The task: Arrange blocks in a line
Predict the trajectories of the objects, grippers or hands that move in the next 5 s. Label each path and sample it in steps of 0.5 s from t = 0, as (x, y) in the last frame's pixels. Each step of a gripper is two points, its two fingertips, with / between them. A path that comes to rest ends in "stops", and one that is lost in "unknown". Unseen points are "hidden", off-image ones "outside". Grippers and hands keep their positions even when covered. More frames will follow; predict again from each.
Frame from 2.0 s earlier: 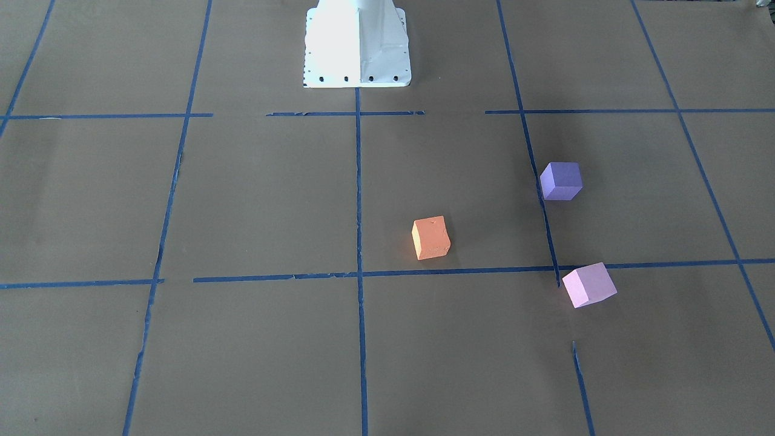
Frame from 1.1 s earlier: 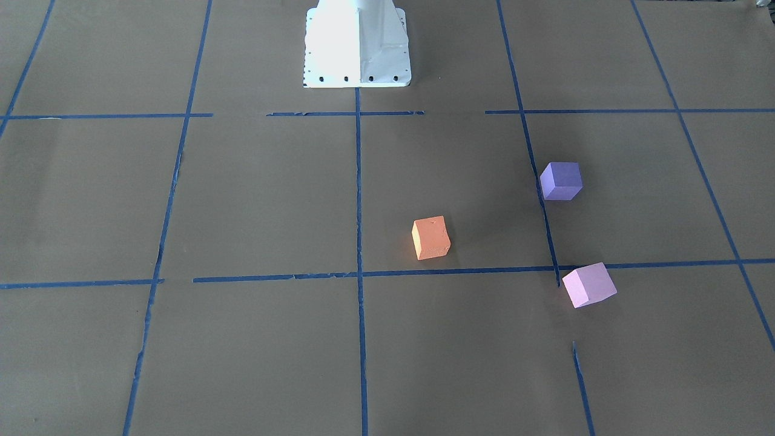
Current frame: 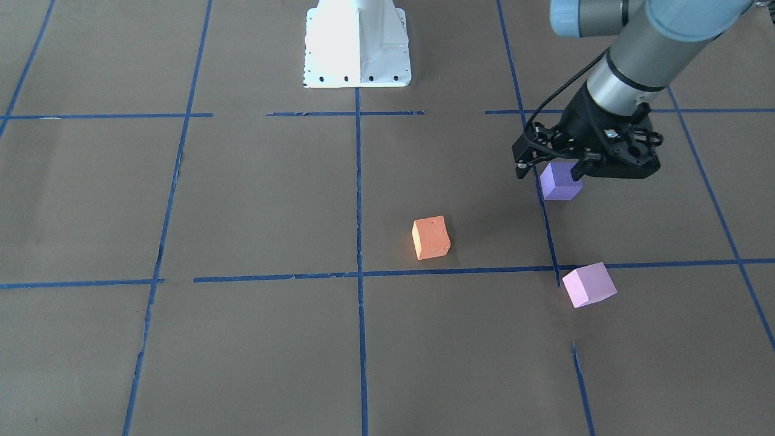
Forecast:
orange block: (431, 237) (431, 237) (431, 237) (431, 237) (431, 237) (431, 237) (432, 231) (434, 221) (474, 221) (526, 225) (546, 226)
robot's left gripper: (576, 178)/(525, 174) (507, 187)/(459, 193) (483, 197)/(437, 204) (465, 214)/(421, 221) (455, 231)/(411, 236) (452, 239)/(410, 244) (446, 241)/(412, 245) (443, 231)/(419, 233) (482, 215)/(456, 217) (559, 226)/(533, 226) (587, 221)/(563, 221)

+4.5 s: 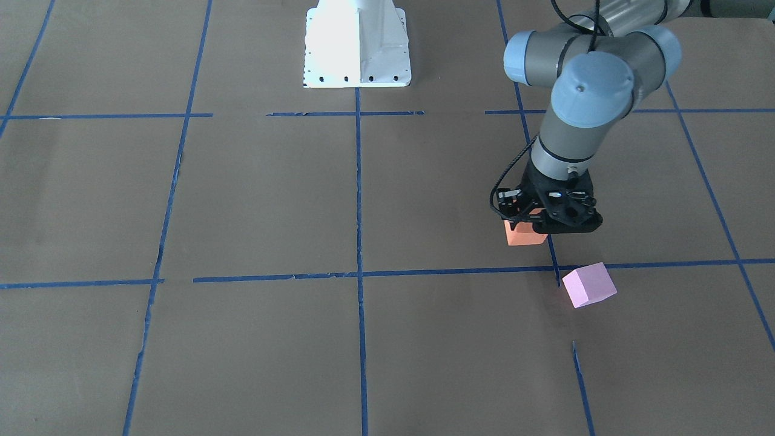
orange block: (524, 225) (544, 226) (564, 226) (578, 227) (580, 229) (577, 229) (573, 228) stops
robot's left gripper: (554, 227)/(528, 227) (587, 220)/(562, 221) (588, 227)/(564, 228) (593, 231)/(571, 232) (593, 234)/(571, 235) (591, 234)/(569, 235) (585, 233)/(563, 234) (594, 232)/(553, 234) (592, 224)/(550, 223) (674, 213)/(619, 205) outside/(748, 201)

